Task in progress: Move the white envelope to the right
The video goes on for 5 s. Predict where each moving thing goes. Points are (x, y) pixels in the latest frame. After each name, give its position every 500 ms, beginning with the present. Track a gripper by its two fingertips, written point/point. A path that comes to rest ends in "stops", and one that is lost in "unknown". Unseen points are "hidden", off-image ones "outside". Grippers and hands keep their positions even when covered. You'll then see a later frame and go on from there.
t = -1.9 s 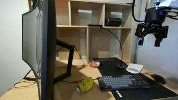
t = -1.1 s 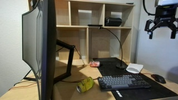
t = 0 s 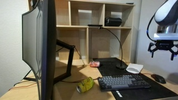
gripper: (170, 59)/(153, 57) (169, 61)/(153, 58) (158, 65)/(145, 60) (152, 65)/(141, 59) (150, 64)/(139, 58) (146, 63)/(136, 57) (152, 69)/(142, 65) (148, 74)/(139, 68) (143, 72)/(137, 64) (138, 71)/(132, 64) (141, 73)/(133, 67)

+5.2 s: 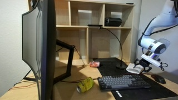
white envelope: (135, 69) (138, 66) (142, 63) (144, 60) (132, 55) (119, 50) (100, 48) (95, 50) (92, 56) (92, 58) (94, 53)
gripper: (141, 73)/(134, 69) (139, 73)/(136, 71) (141, 69)/(141, 69) (144, 54)/(144, 54) (134, 43)/(134, 43) (129, 43)/(129, 42) (103, 41)/(103, 41) (99, 42)/(99, 42) (92, 52)/(92, 52) (93, 51)/(93, 51) (93, 48)/(93, 48)

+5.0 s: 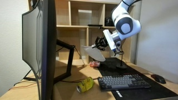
white envelope: (94, 53) (95, 54) (95, 57) (94, 59) (96, 59) (95, 60) (95, 60) (95, 59) (93, 61) (91, 63) (89, 64)
gripper: (93, 48)/(93, 48) (93, 49)/(93, 49) (98, 54)/(98, 54) (93, 53)/(93, 52) (94, 53)/(94, 53) (94, 54)/(93, 54) (94, 54)/(93, 54) (93, 53)/(93, 53) (91, 57)/(91, 57) (88, 62)/(88, 62) (88, 60)/(88, 60)

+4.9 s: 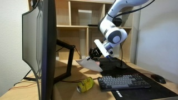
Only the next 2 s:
white envelope: (89, 64) (89, 65) (88, 65) (86, 67) (85, 74)
gripper: (88, 60)/(88, 60) (88, 60)/(88, 60) (87, 61)/(87, 61) (86, 62)/(85, 59) (93, 65)/(87, 59)

